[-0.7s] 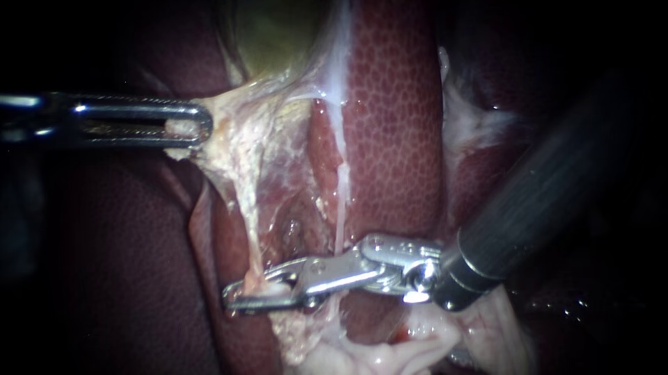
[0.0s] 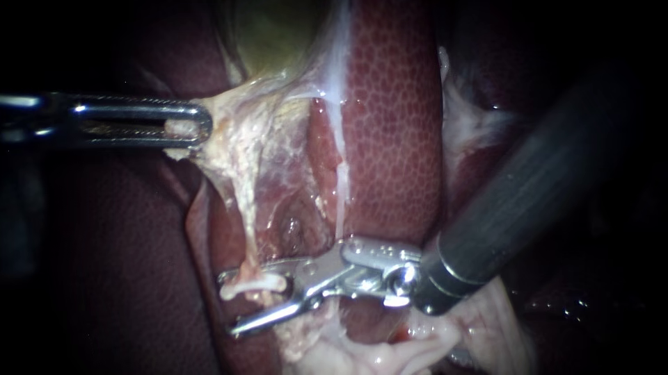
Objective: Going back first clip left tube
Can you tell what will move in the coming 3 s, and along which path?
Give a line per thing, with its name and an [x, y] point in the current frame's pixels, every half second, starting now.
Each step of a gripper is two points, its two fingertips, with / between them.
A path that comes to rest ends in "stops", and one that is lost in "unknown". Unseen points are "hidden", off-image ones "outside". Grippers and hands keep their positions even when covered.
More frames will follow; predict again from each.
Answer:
white surgical clip: [254, 285] [260, 284] [266, 283] [272, 283] [286, 283] [303, 282] [305, 281]
pale gallbladder duct tissue: [240, 175] [241, 177] [242, 180] [245, 183] [266, 191] [292, 201] [295, 202]
left gripper: [212, 121]/[205, 135] [211, 121]/[203, 136] [209, 121]/[202, 136] [213, 123]/[206, 138] [242, 133]/[235, 146] [282, 146]/[275, 157] [291, 150]/[284, 160]
right gripper: [221, 277]/[233, 333] [273, 246]/[285, 304] [325, 215]/[338, 276] [370, 189]/[383, 253] [392, 179]/[405, 246] stops

